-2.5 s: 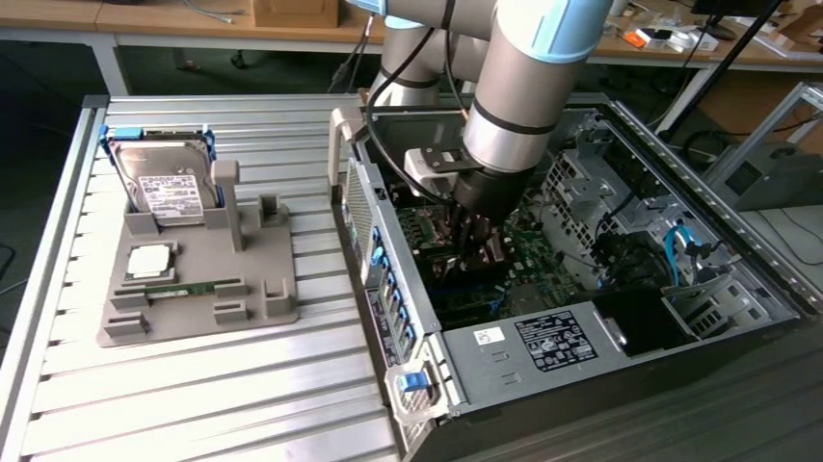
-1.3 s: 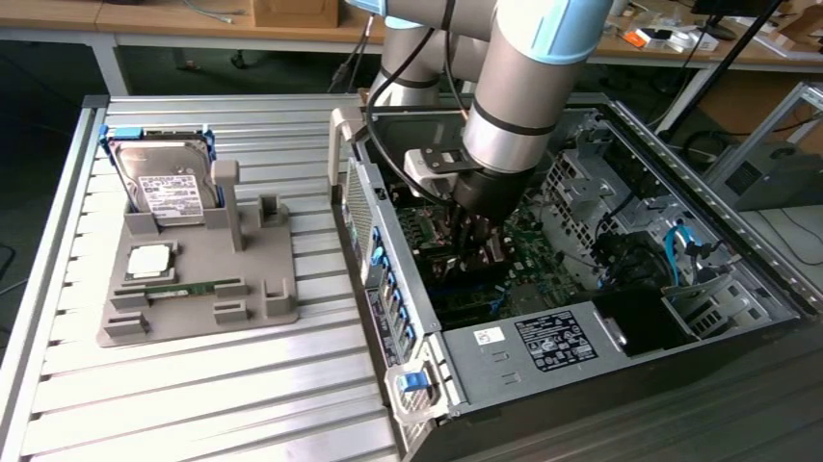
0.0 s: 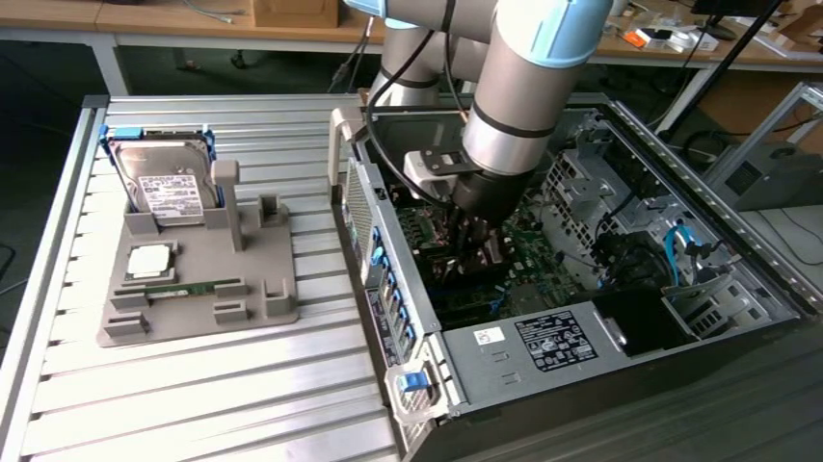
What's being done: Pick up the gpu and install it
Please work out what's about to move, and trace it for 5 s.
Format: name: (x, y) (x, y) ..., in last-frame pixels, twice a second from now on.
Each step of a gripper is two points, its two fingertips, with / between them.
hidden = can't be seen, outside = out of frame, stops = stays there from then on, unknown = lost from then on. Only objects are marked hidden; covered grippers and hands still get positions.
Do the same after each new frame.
gripper: (451, 264)/(456, 275) (450, 261)/(457, 277) (453, 255)/(460, 270) (457, 240)/(463, 255) (459, 240)/(461, 245) (465, 241)/(465, 241) (481, 239)/(481, 240) (496, 238)/(496, 238) (510, 236)/(510, 237) (521, 235)/(521, 236) (521, 235)/(521, 236)

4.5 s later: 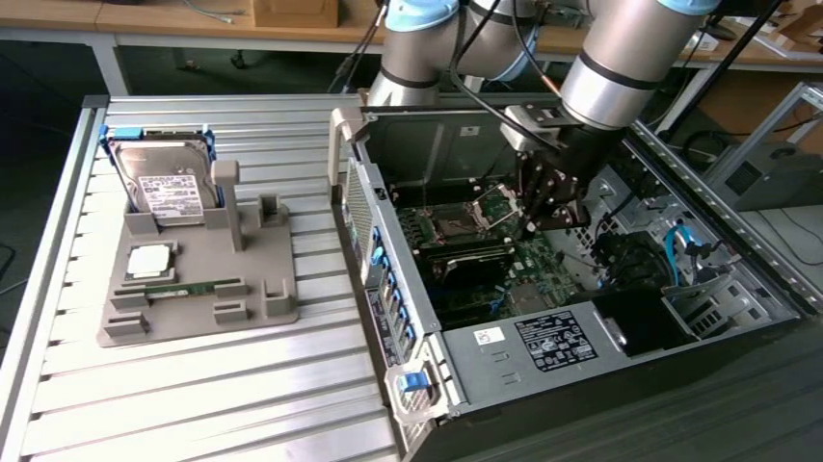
gripper: (521, 235)/(521, 236) (521, 235)/(521, 236) (520, 235)/(520, 236) (499, 239)/(499, 239) (481, 242)/(481, 242) (459, 248)/(459, 248) (439, 252)/(439, 252) (435, 255)/(435, 255) (432, 258)/(432, 258) (429, 260)/(430, 260) (427, 262)/(427, 262)

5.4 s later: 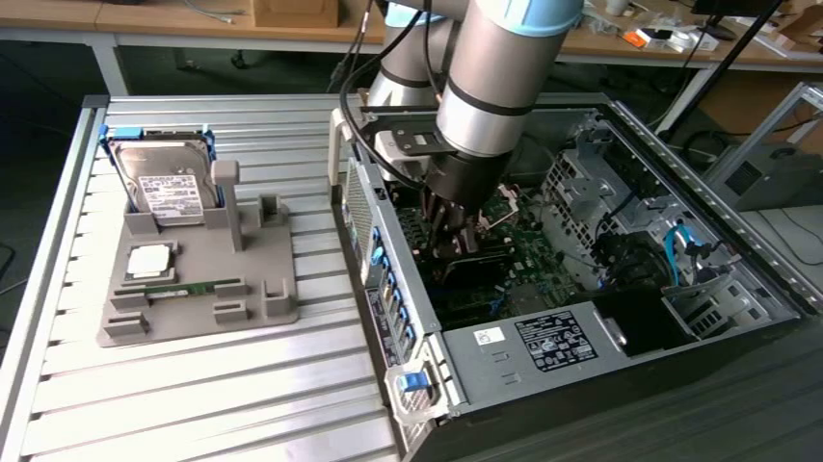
gripper: (426, 263)/(426, 263) (426, 264)/(426, 264) (426, 266)/(426, 266) (426, 268)/(426, 268) (427, 270)/(427, 271) (428, 268)/(428, 268) (431, 259)/(432, 259) (435, 255)/(435, 255) (432, 247)/(432, 248) (426, 244)/(426, 245) (420, 248)/(420, 249)

